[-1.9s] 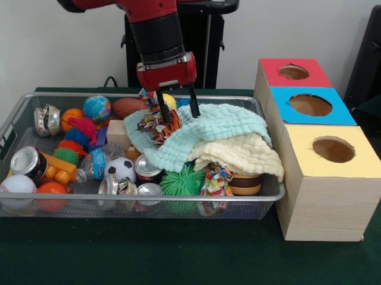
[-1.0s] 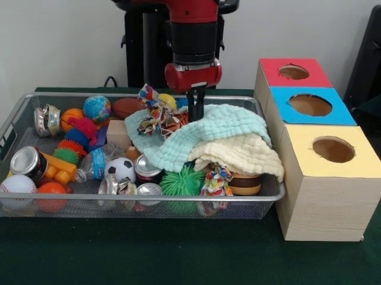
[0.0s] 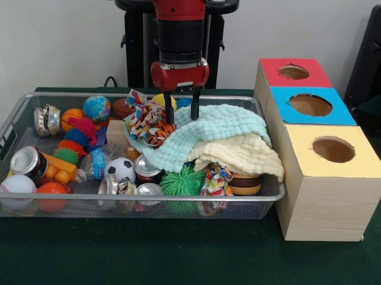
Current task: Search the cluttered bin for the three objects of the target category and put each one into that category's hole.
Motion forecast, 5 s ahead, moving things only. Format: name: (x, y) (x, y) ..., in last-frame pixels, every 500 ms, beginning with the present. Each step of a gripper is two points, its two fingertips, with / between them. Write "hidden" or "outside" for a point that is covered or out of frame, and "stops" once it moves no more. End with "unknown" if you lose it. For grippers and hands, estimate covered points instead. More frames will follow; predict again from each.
gripper: (190, 119)/(172, 123) (190, 120)/(172, 123) (183, 122)/(165, 125) (171, 117)/(153, 119) (161, 120)/(142, 122) (148, 123)/(128, 124) (142, 123)/(122, 125) (155, 108)/(134, 108) (168, 92)/(145, 91) (171, 109)/(149, 109) (177, 122)/(156, 123)

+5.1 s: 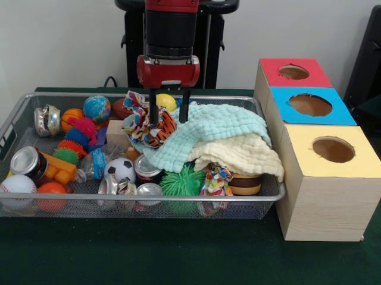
orange striped toy tiger: (160, 129) (161, 129) (162, 130) (162, 132) (161, 133) (159, 133) (165, 113) (182, 95) (213, 85) (243, 69) (260, 53)
crumpled multicolored wrapper: (142, 116) (143, 116) (144, 117) (144, 118) (143, 120) (143, 118) (135, 118) (131, 118) stops
gripper: (177, 122)/(156, 124) (176, 122)/(156, 124) (174, 124)/(154, 127) (175, 128)/(156, 131) (171, 134)/(155, 136) (163, 135)/(163, 135) (161, 117)/(161, 117) (178, 89)/(178, 89) (214, 82)/(214, 82) (244, 64)/(244, 64) (263, 45)/(263, 45)

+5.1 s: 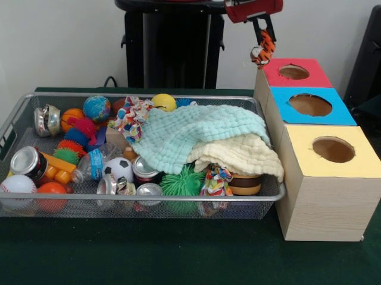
orange striped toy tiger: (263, 50) (272, 49) (283, 62) (291, 60) (297, 57) (298, 56) (299, 56) (299, 56) (298, 58) (297, 59) (294, 60)
gripper: (265, 44)/(264, 44) (274, 44)/(273, 44) (285, 59)/(285, 59) (293, 56)/(293, 56) (299, 52)/(299, 52) (299, 51)/(299, 51) (301, 51)/(301, 51) (299, 51)/(299, 51) (300, 52)/(300, 52) (298, 54)/(298, 54) (296, 54)/(296, 54)

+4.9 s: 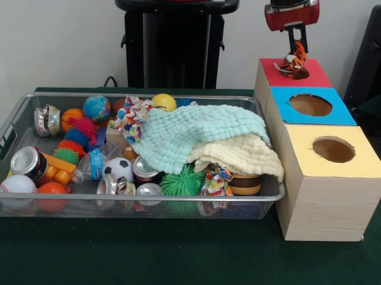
gripper: (297, 54)/(297, 54) (295, 54)/(295, 54) (302, 53)/(283, 56) (301, 54)/(282, 57) (297, 56)/(278, 59) (285, 61)/(266, 64) (273, 76)/(253, 79) (260, 85)/(240, 87) (257, 87)/(237, 89) (246, 88)/(227, 90) (230, 97)/(211, 98)

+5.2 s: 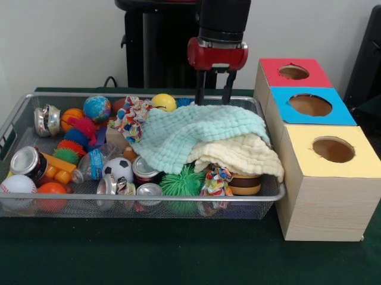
crumpled multicolored wrapper: (131, 118) (131, 118) (129, 119) (129, 119) (129, 119) (128, 119) (125, 119) (102, 126) (72, 141) (61, 149) (61, 149)
light blue cloth: (195, 133) (193, 135) (189, 137) (186, 138) (185, 139) (182, 139) (168, 138) (135, 134) (113, 139) (113, 146) (117, 151)
cream cloth: (236, 156) (234, 157) (232, 156) (229, 155) (228, 157) (226, 156) (207, 150) (177, 145) (169, 151) (173, 159) (173, 162)
gripper: (220, 103)/(201, 104) (209, 126)/(190, 127) (196, 138)/(176, 138) (192, 151)/(172, 151) (185, 160)/(185, 160) (184, 150)/(184, 150) (156, 136)/(155, 136) (112, 128)/(112, 128) (98, 125)/(98, 125) (111, 129)/(111, 129) (117, 131)/(116, 131)

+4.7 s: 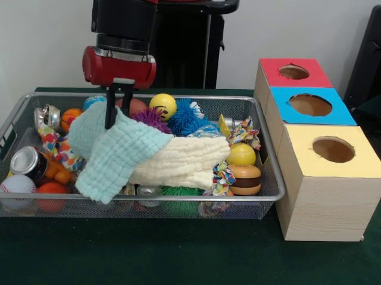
light blue cloth: (115, 148) (117, 153) (63, 154) (28, 156) (24, 154) (35, 162) (40, 193) stops
cream cloth: (174, 162) (173, 163) (118, 170) (83, 171) (75, 171) (86, 173) (96, 183) stops
gripper: (114, 130)/(114, 130) (113, 130)/(113, 130) (62, 129)/(61, 129) (7, 133)/(7, 133) (5, 134)/(4, 134) (25, 137)/(25, 137) (59, 135)/(30, 139) (88, 132)/(62, 137) (137, 117)/(114, 123) (166, 106)/(146, 112) (159, 108)/(141, 114)

